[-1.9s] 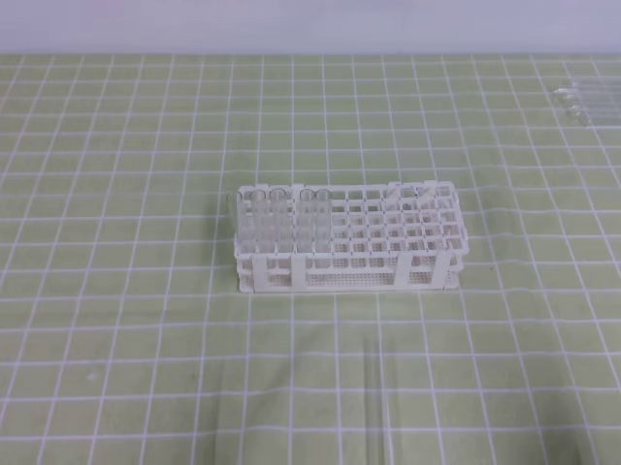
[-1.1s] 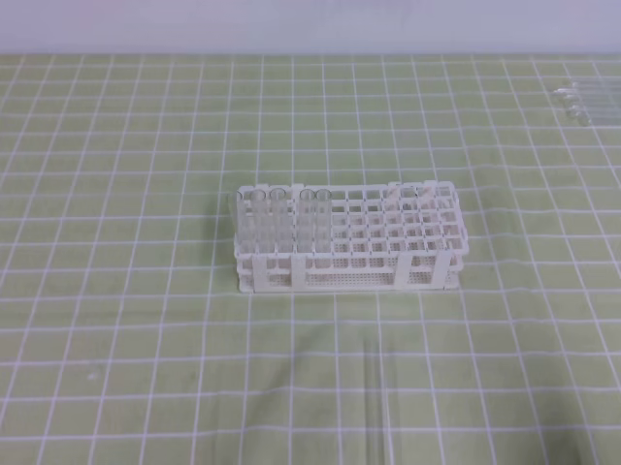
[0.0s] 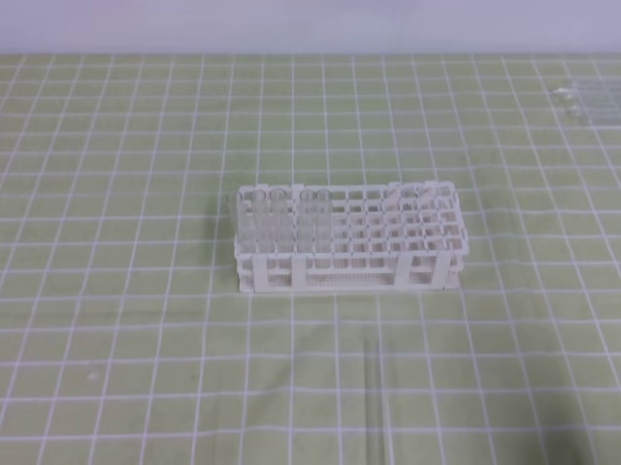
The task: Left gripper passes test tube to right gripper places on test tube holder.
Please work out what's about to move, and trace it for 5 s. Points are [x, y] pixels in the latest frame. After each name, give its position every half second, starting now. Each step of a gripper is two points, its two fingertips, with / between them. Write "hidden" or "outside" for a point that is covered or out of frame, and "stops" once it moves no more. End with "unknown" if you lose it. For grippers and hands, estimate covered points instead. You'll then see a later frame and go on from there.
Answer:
clear glass test tube: [375, 406] [375, 406] [375, 406] [375, 406] [375, 406] [375, 406] hidden hidden [365, 376] [339, 374] [329, 375]
left gripper: outside [310, 302]/[248, 333] [437, 356]/[373, 362] [441, 410]/[379, 391] [411, 445]/[353, 429] [401, 461]/[348, 448] [391, 462]/[359, 456] [383, 462]/[364, 460] [356, 432]/[339, 439] [304, 410]/[313, 434] [288, 408]/[304, 435]

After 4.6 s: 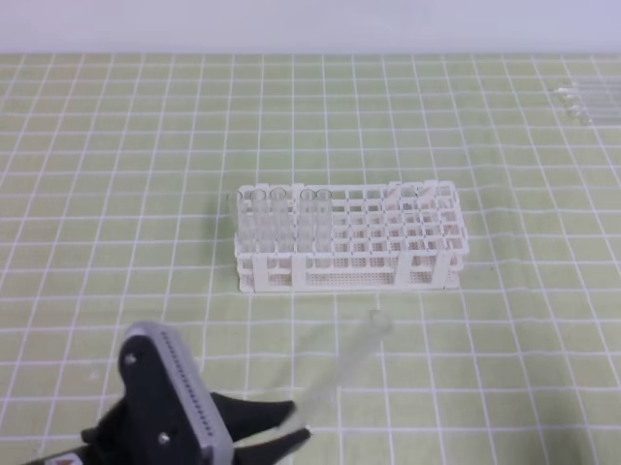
clear glass test tube: [333, 374] [328, 375] [323, 376] [351, 382] [435, 422] [499, 444] [532, 418] [581, 416] [596, 417] [593, 419] [576, 428]
left gripper: [293, 407]/[309, 434] [287, 408]/[303, 435] [281, 410]/[298, 436] [311, 414]/[327, 442] [395, 446]/[402, 463] [459, 463]/[469, 463] [493, 456]/[501, 463] [539, 451]/[544, 463] [554, 443]/[560, 463] [552, 436]/[559, 463] [545, 413]/[553, 463]
right gripper: outside outside outside outside outside [586, 382]/[613, 334] [544, 440]/[575, 353] [547, 425]/[571, 364] [559, 397]/[574, 362] [559, 394]/[574, 362] [555, 401]/[571, 368]

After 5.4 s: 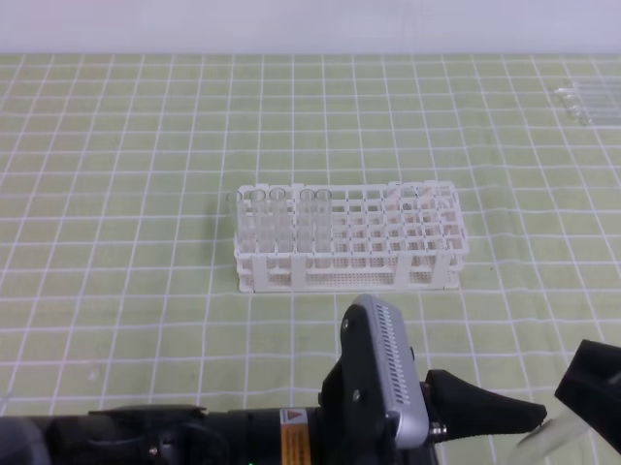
clear glass test tube: [576, 420] [588, 396] [598, 376] [603, 364] [603, 364] [602, 366] hidden [493, 134] [387, 155] [351, 198] [346, 207]
left gripper: [545, 413]/[553, 463] [406, 374]/[428, 425] [265, 364]/[298, 413] [150, 369]/[191, 405] [111, 377]/[154, 404] stops
right gripper: [559, 390]/[575, 358] [575, 360]/[595, 328] [587, 338]/[609, 309] [598, 324]/[619, 303] [598, 324]/[619, 303] [597, 325]/[618, 303] outside [483, 87]/[511, 77] [376, 108]/[404, 99] [336, 156]/[365, 146] [332, 167]/[355, 156]

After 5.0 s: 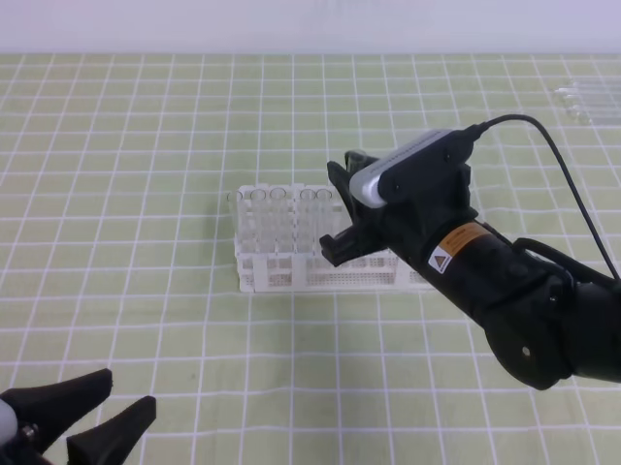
clear glass test tube: [346, 207] [347, 215] [345, 220] [343, 226] [339, 230] [335, 233] stops
right gripper: [332, 167]/[355, 156] [331, 176]/[353, 165] [331, 181]/[352, 170] [336, 183]/[358, 174] [342, 161]/[371, 151] [348, 138]/[384, 128] [352, 125]/[392, 114] outside outside outside outside

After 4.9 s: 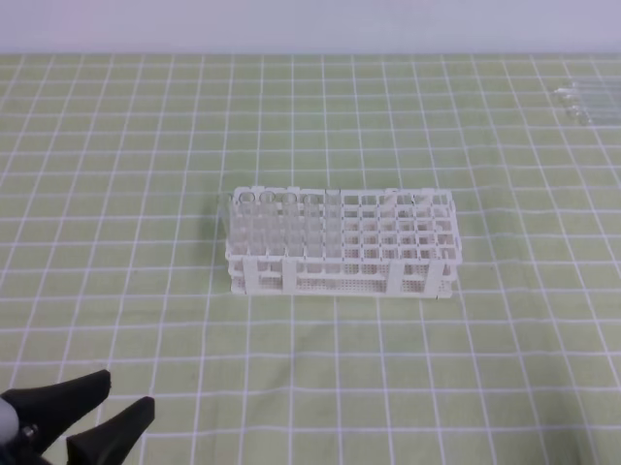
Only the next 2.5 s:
left gripper: [110, 378]/[153, 405] [91, 409]/[134, 428] [77, 433]/[119, 446] outside outside outside

